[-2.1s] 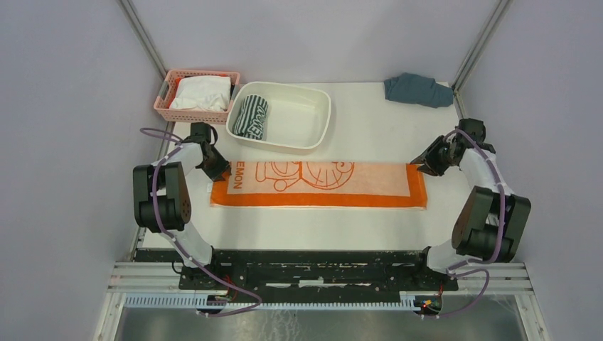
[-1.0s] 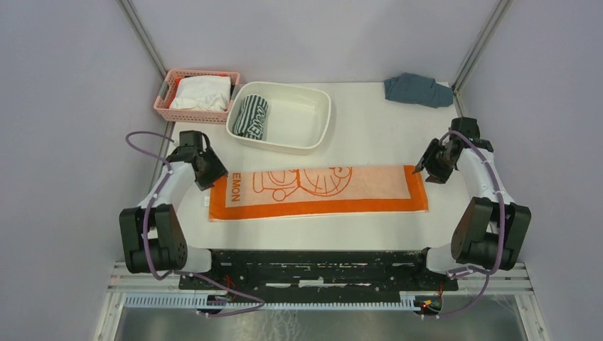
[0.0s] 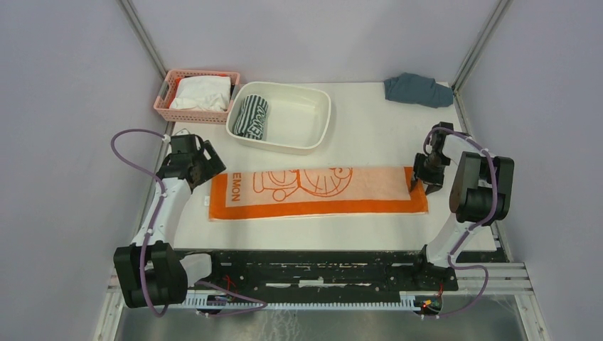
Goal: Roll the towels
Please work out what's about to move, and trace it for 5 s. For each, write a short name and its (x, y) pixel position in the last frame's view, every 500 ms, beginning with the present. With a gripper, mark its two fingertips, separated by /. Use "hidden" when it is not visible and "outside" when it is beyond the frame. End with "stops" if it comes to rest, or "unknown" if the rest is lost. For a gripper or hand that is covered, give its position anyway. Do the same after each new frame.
orange printed towel: (318, 192) (329, 191) (341, 189) (347, 187) (336, 188) (327, 190) (325, 192) stops
robot's left gripper: (200, 180)/(221, 167) (205, 179)/(225, 167) (231, 180)/(248, 171) (254, 196)/(267, 189) (265, 200)/(268, 198) (268, 200)/(269, 199) (270, 201)/(271, 200) (270, 201)/(271, 200) (257, 199)/(266, 195) (259, 180)/(272, 174) (270, 172)/(270, 172)
robot's right gripper: (411, 189)/(424, 193) (419, 191)/(419, 191) (463, 163)/(463, 163) (398, 166)/(398, 166) (340, 177)/(340, 177) (298, 179)/(298, 179) (284, 186)/(284, 186) (280, 195)/(287, 194) (307, 175)/(321, 175) (361, 174)/(377, 177) (369, 186)/(383, 189)

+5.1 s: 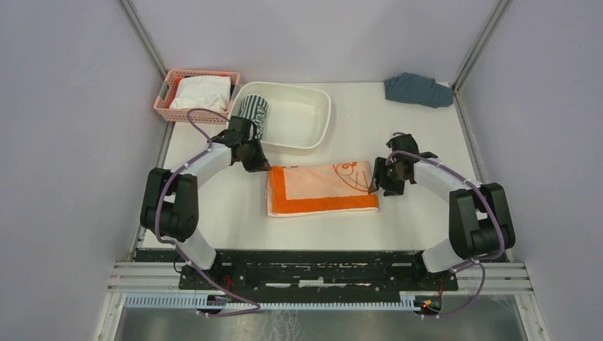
robot's left gripper: (270, 168)/(270, 168) (265, 167)/(266, 166) (265, 166)/(267, 165) (263, 166)/(267, 165) (266, 172)/(274, 170) (276, 195)/(282, 193) (279, 198)/(279, 198) (269, 201)/(271, 201) (270, 184)/(277, 183) (280, 188)/(286, 186) (285, 174)/(290, 172)
robot's right gripper: (370, 190)/(383, 193) (372, 190)/(384, 194) (360, 163)/(371, 166) (369, 166)/(370, 166) (370, 165)/(370, 165) (370, 165)/(371, 165) (370, 165)/(371, 166) (369, 166)/(371, 167) (374, 158)/(380, 161) (367, 198)/(372, 200) (361, 214)/(366, 217)

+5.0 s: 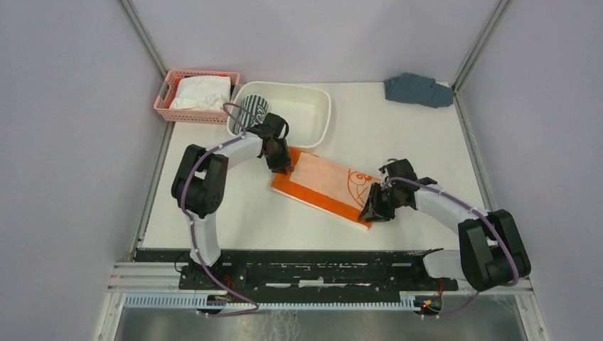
orange printed towel: (327, 187) (321, 186) (336, 193) (350, 199) (350, 199) (355, 186) (359, 176) (350, 176) (339, 176) stops
robot's left gripper: (285, 172)/(291, 170) (272, 174)/(280, 172) (273, 188)/(280, 186) (304, 175)/(312, 175) (279, 157)/(296, 156) (248, 172)/(274, 168) (260, 178)/(284, 176) (276, 186)/(299, 184) (276, 195)/(298, 190) (273, 203)/(293, 193) (276, 203)/(294, 193)
robot's right gripper: (360, 217)/(365, 219) (361, 192)/(373, 193) (361, 190)/(371, 190) (367, 229)/(379, 229) (346, 189)/(359, 189) (341, 158)/(352, 161) (368, 138)/(379, 144) (377, 189)/(386, 193) (339, 198)/(347, 200) (336, 199)/(350, 197) (317, 218)/(327, 209)

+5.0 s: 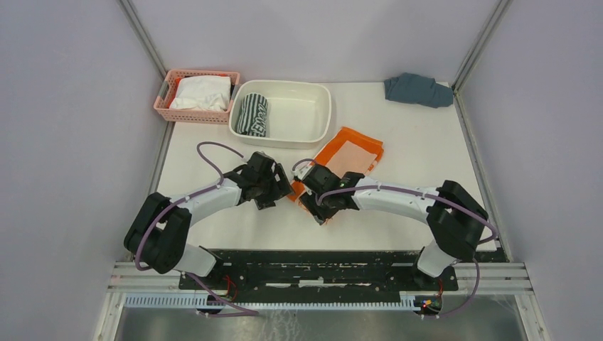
orange printed towel: (337, 176) (337, 176) (337, 177) (336, 178) (336, 179) (333, 181) (331, 182) stops
robot's left gripper: (276, 203)/(294, 193) (276, 204)/(293, 194) (283, 204)/(299, 191) (294, 206)/(304, 196) (296, 200)/(297, 199) (293, 201)/(294, 199) (292, 202)/(293, 201) (282, 197)/(289, 188) (269, 203)/(280, 191) (273, 213)/(284, 202) (280, 206)/(291, 195)
robot's right gripper: (317, 218)/(327, 209) (320, 219)/(326, 213) (321, 216)/(322, 215) (321, 217)/(321, 216) (322, 219)/(323, 218) (308, 221)/(316, 211) (312, 226)/(317, 218) (310, 222)/(310, 222) stops

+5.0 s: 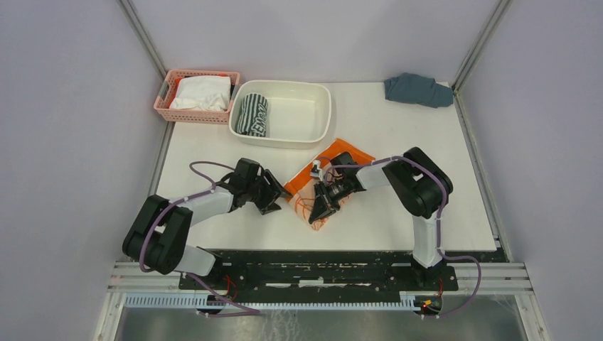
robot's left gripper: (280, 206)/(291, 195) (282, 204)/(292, 194) (283, 204)/(292, 194) (283, 204)/(292, 194) (283, 204)/(293, 193) (282, 203)/(291, 191) (289, 195)/(295, 187) (289, 195)/(293, 190) (286, 198)/(291, 193) (285, 199)/(289, 193) (281, 201)/(287, 194)
robot's right gripper: (311, 221)/(311, 221) (309, 216)/(318, 212) (308, 223)/(320, 209) (312, 222)/(318, 215) (314, 218)/(314, 217) (311, 217)/(311, 217) (313, 218)/(313, 218) (319, 212)/(326, 208) (303, 218)/(310, 209) (309, 220)/(315, 210) (309, 217)/(309, 217)

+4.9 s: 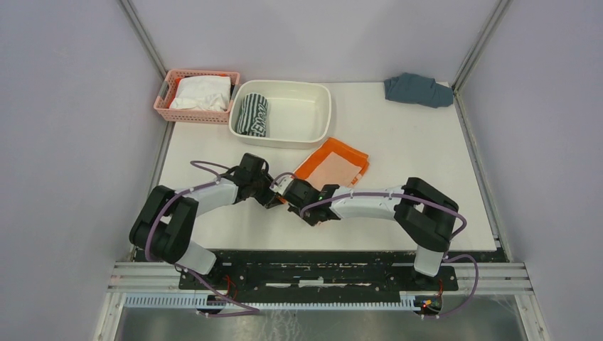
orange printed towel: (323, 183) (314, 192) (317, 189) (319, 185) (321, 183) (322, 183) (319, 183) (314, 187) (316, 185) stops
robot's left gripper: (281, 201)/(287, 194) (266, 202)/(277, 189) (272, 208)/(283, 194) (283, 197)/(293, 185) (288, 194)/(292, 190) (288, 193)/(291, 190) (286, 195)/(290, 191) (266, 199)/(277, 186) (266, 200)/(277, 187) (276, 197)/(287, 184) (284, 195)/(293, 185)
robot's right gripper: (310, 216)/(310, 216) (301, 226)/(301, 226) (306, 217)/(306, 217) (308, 213)/(308, 213) (310, 212)/(315, 210) (303, 222)/(312, 210) (308, 216)/(309, 214) (299, 215)/(299, 215) (305, 212)/(305, 212) (307, 210)/(307, 210) (309, 209)/(311, 209)

